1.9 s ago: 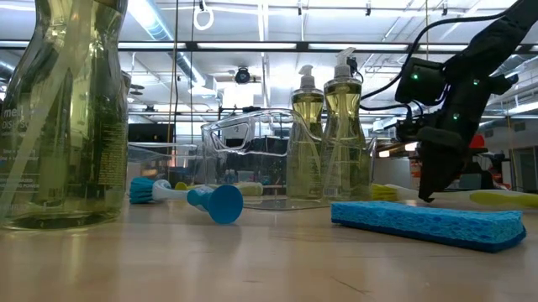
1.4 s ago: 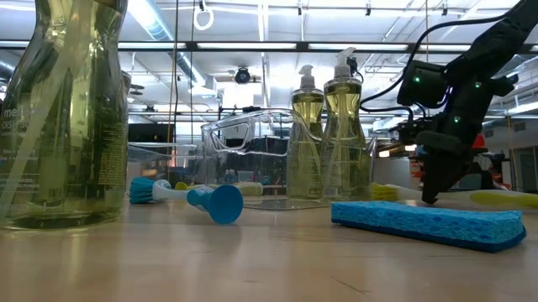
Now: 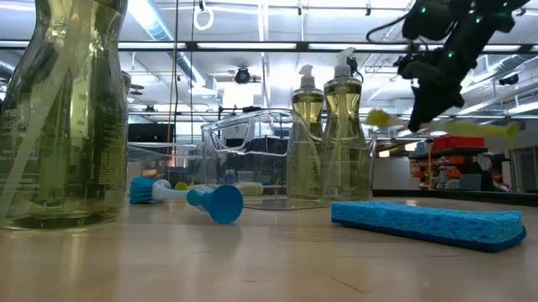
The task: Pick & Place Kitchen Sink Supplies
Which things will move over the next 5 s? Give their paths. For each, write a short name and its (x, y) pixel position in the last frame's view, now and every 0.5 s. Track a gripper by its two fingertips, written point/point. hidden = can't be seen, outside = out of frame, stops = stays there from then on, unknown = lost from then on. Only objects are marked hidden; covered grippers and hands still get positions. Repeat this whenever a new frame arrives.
yellow dish brush: (443, 127) (438, 70) (450, 23) hidden hidden hidden hidden hidden hidden hidden hidden
robot's right gripper: (410, 127)/(411, 128) (406, 68)/(407, 69) (415, 19)/(414, 22) outside outside outside outside outside outside outside outside

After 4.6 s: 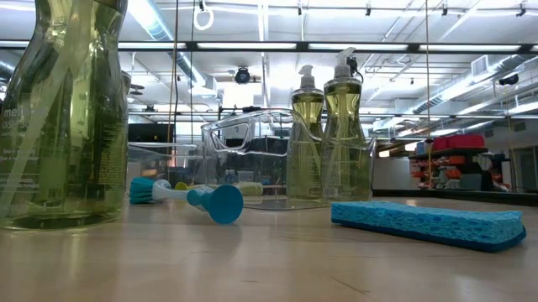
robot's right gripper: outside outside outside/(352, 8) (353, 16)/(350, 36) (356, 0)/(348, 23) (349, 30)/(352, 45) (353, 75)/(366, 84) (350, 84)/(363, 92) (352, 86)/(363, 93) (353, 87)/(365, 92) (350, 83)/(362, 88)

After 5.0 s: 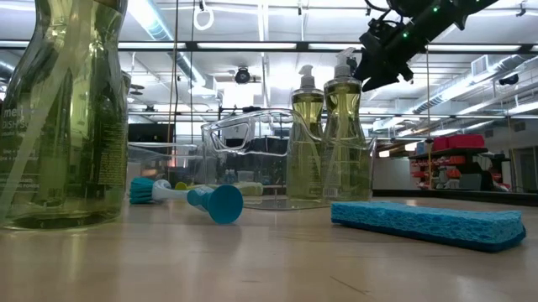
robot's right gripper: (350, 83)/(362, 88) (341, 53)/(351, 60) (345, 38)/(351, 49) outside/(358, 19) (358, 16)/(362, 33) (360, 66)/(373, 77) (354, 86)/(369, 96) (348, 97)/(362, 107) (352, 125)/(367, 135) (347, 93)/(359, 105) (381, 66)/(388, 76)

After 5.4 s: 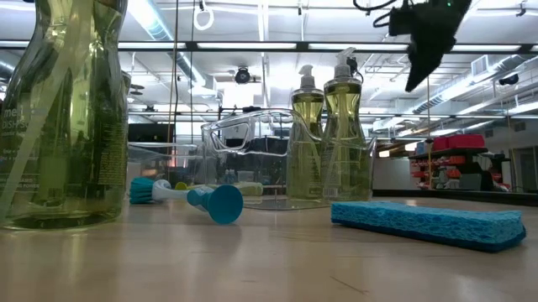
robot's right gripper: (409, 84)/(408, 91) (383, 142)/(383, 134) (368, 173)/(367, 162) (354, 178)/(355, 165) (350, 179)/(350, 168) (345, 188)/(345, 178) (337, 189)/(340, 180) (342, 191)/(347, 185) (342, 191)/(346, 187) stops

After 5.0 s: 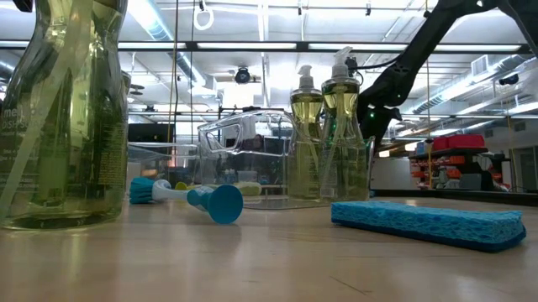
blue sponge: (351, 193) (356, 193) hidden (333, 94) (305, 21) (282, 1) hidden hidden hidden hidden hidden
robot's right gripper: (341, 192)/(344, 190) (343, 188)/(343, 188) (337, 150)/(337, 150) (330, 73)/(330, 73) outside outside outside outside outside outside outside

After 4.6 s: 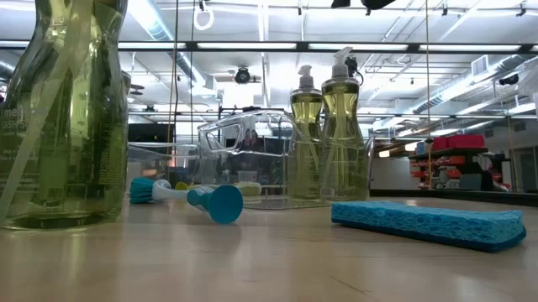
robot's left gripper: outside outside outside outside outside (230, 20)/(230, 18) (195, 89)/(196, 88) (173, 108)/(179, 104) (191, 96)/(203, 78) (210, 62)/(216, 44) (205, 13)/outside
robot's right gripper: outside outside outside outside outside outside outside/(274, 2) outside/(272, 13) outside/(273, 4) (296, 2)/(298, 15) outside/(326, 3)

